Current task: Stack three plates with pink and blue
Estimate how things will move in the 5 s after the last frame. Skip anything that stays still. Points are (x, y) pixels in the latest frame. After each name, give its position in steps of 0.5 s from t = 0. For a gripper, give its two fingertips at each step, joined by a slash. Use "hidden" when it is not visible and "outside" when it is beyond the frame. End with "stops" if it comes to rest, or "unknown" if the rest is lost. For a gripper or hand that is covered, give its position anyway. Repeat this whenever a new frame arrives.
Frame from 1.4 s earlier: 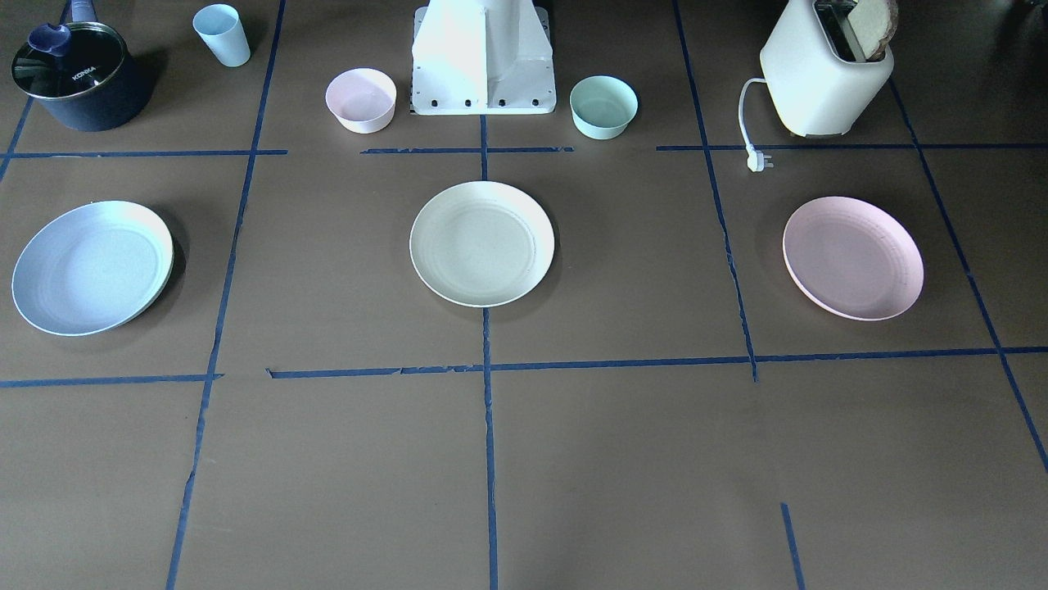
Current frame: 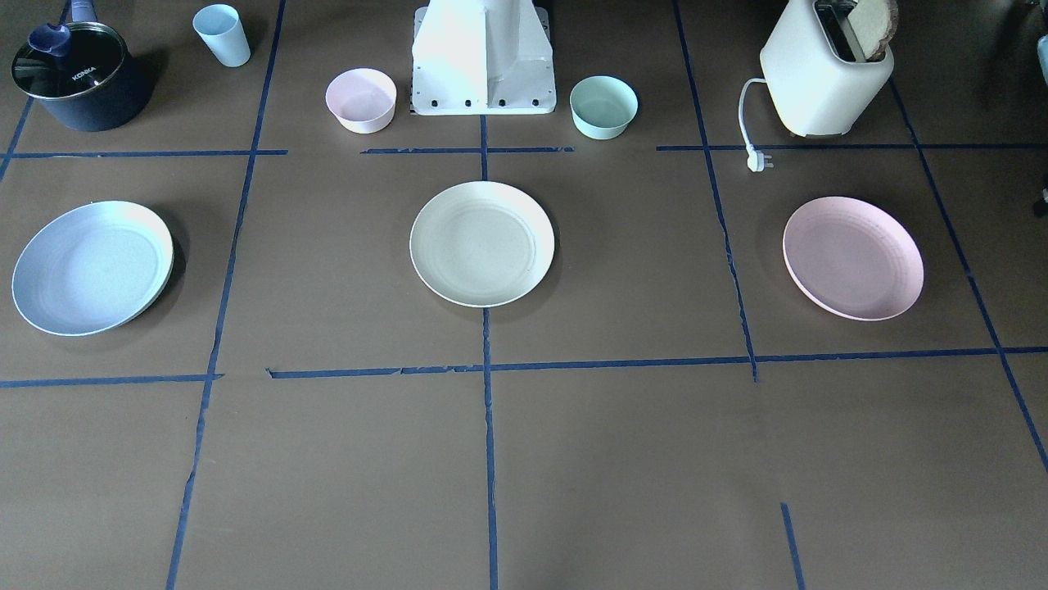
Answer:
pink plate: (853, 257) (852, 257) (851, 257) (841, 257) (805, 254) (707, 243) (565, 227) (480, 221) (481, 230) (481, 239) (481, 239)
robot's left gripper: outside/(1039, 211) (969, 265)/(920, 261) (928, 264)/(887, 262) (898, 263)/(892, 263) (850, 251)/(848, 251) (721, 250)/(719, 250) (577, 225)/(574, 225) (543, 216)/(539, 216) (584, 234)/(550, 232) (757, 256)/(701, 246) (999, 229)/(938, 216)

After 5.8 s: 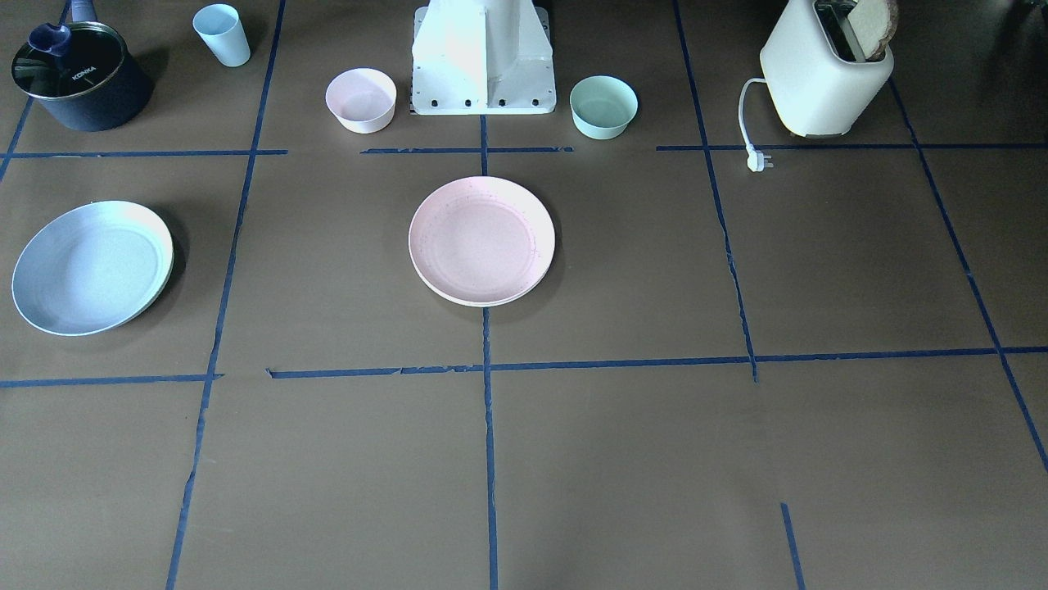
light blue plate: (92, 267) (92, 267) (92, 267) (92, 267) (126, 265) (206, 261) (352, 251) (403, 246) (454, 241) (481, 238) (481, 238)
robot's right gripper: outside (35, 266)/outside (46, 267)/(22, 269) (49, 266)/(28, 268) (56, 261)/(52, 262) (139, 255)/(137, 256) (303, 237)/(300, 237) (409, 229)/(406, 229) (421, 226)/(407, 226) (381, 244)/(329, 246) (173, 303)/(103, 314)

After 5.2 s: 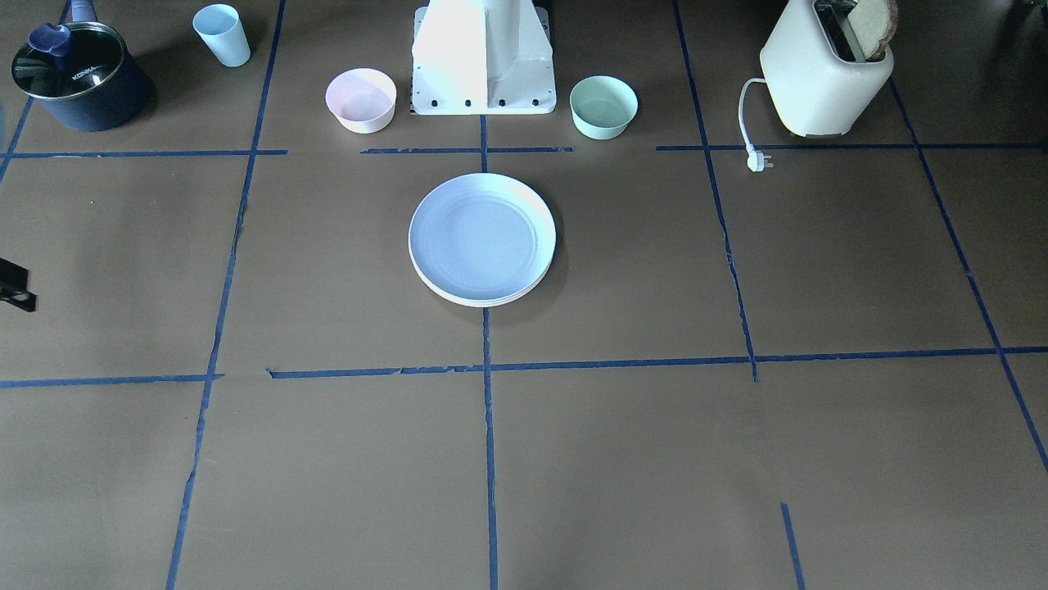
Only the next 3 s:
robot's right gripper: (43, 305)/outside outside outside stops

